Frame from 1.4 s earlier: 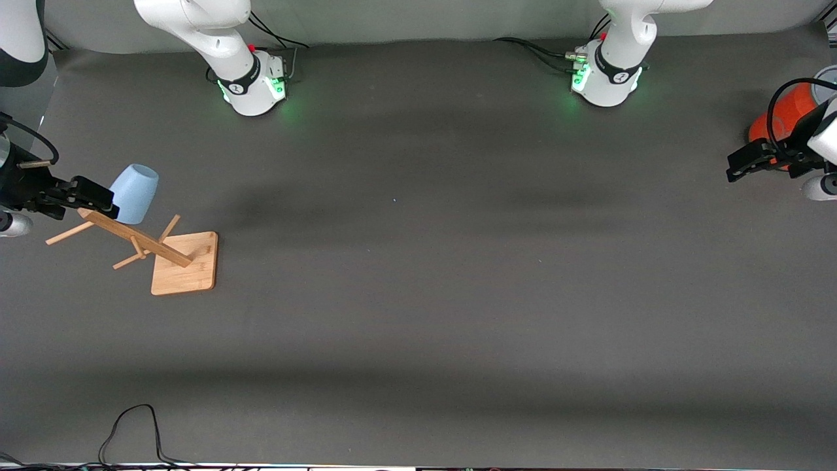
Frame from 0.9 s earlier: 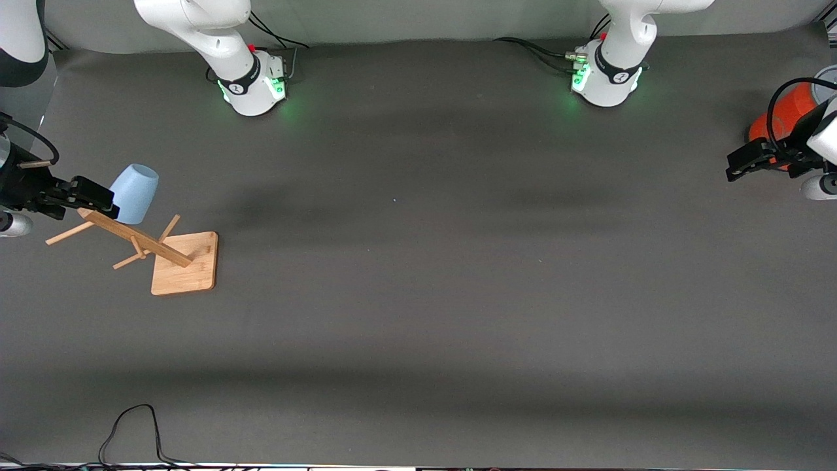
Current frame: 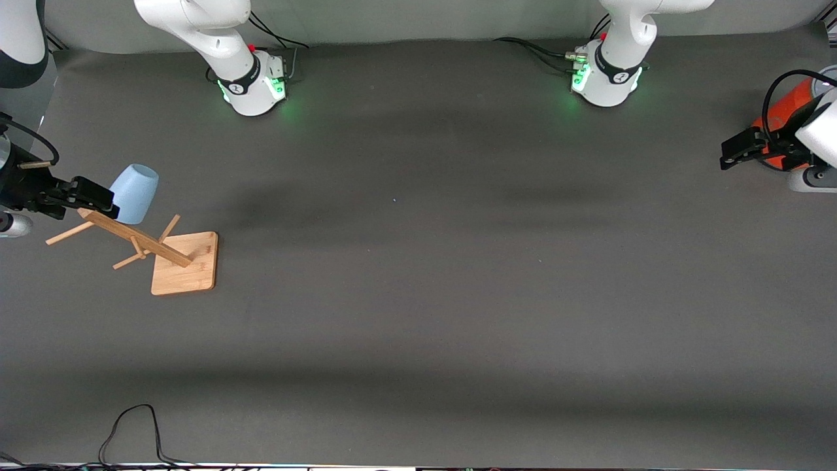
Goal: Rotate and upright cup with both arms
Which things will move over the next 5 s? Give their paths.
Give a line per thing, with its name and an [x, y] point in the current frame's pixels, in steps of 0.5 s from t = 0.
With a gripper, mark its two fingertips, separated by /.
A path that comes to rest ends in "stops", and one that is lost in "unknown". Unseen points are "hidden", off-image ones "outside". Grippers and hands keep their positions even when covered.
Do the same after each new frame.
light blue cup: [132, 194] [132, 194] [132, 194] [132, 194] [132, 194] [132, 194] [132, 194] [136, 173] [194, 139] [291, 137] [396, 169]
robot's left gripper: [724, 164]/[781, 166] [722, 161]/[778, 163] [714, 158]/[768, 161] [696, 155]/[749, 160] [695, 151]/[748, 156] [697, 147]/[749, 152] [689, 135]/[740, 140] [678, 135]/[726, 141] stops
robot's right gripper: [65, 214]/[115, 214] [64, 213]/[113, 213] [40, 166]/[86, 170] [58, 165]/[95, 182] [94, 187]/[120, 209] [119, 191]/[142, 213] [123, 193]/[143, 212] [126, 172]/[146, 194] [181, 134]/[200, 159] [279, 124]/[295, 153] [395, 159]/[405, 191]

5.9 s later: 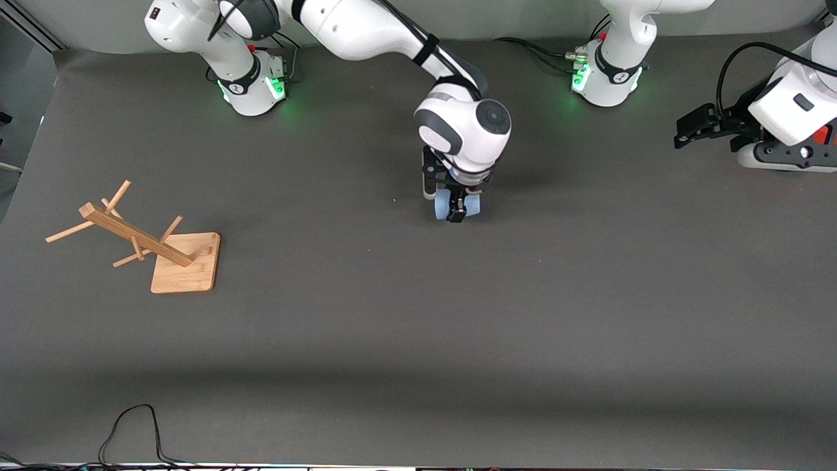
robot's left gripper: [678, 143]/[730, 146] [685, 149]/[737, 151] [685, 148]/[738, 151] [673, 147]/[726, 150] [645, 145]/[699, 148] [537, 158]/[587, 163] [474, 195]/[520, 193] [443, 225]/[480, 222] [416, 227]/[446, 226] [422, 221]/[447, 228] [433, 210]/[450, 220]
robot's right gripper: [447, 192]/[449, 218] [447, 200]/[448, 225] [447, 199]/[448, 229] [450, 190]/[450, 222] [367, 161]/[376, 202] [219, 150]/[242, 190] [111, 167]/[147, 194] [51, 191]/[95, 203] [49, 204]/[98, 207] [50, 210]/[100, 209] [54, 210]/[104, 209]

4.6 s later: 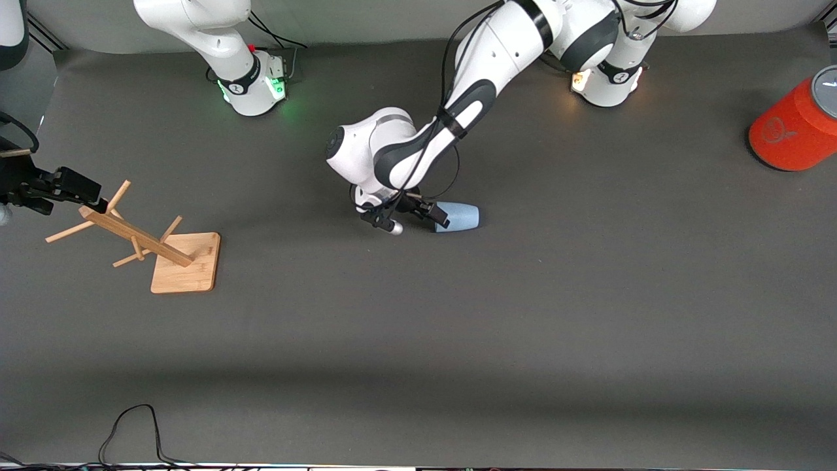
light blue cup: [456, 217] [456, 217] [456, 211] [457, 209] hidden [511, 212] [498, 231] [476, 246] stops
robot's left gripper: [424, 216]/[446, 224] [438, 212]/[450, 221] [450, 217]/[452, 219] [459, 218]/[461, 219] [502, 218]/[506, 218] [538, 212]/[543, 213] [514, 234]/[518, 234] [488, 249]/[491, 249] [485, 256]/[488, 256] [483, 259]/[496, 258] [481, 265]/[519, 258]

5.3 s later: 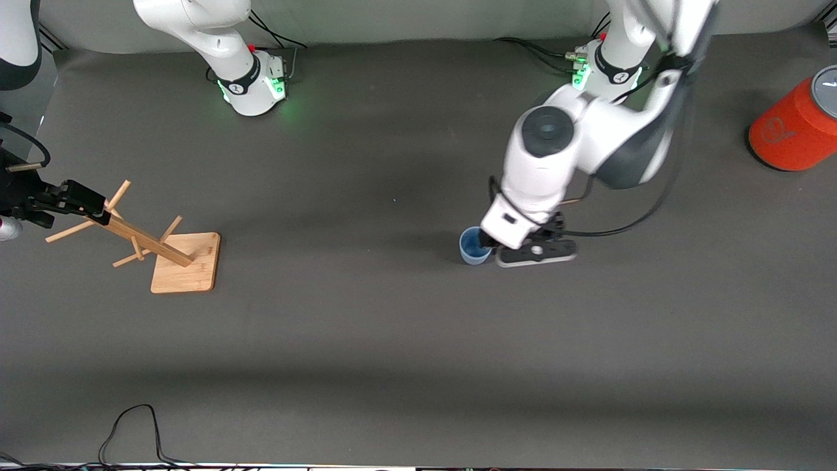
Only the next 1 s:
robot's left gripper: [493, 250]/[536, 245] [605, 243]/[655, 241] [703, 202]/[759, 201]

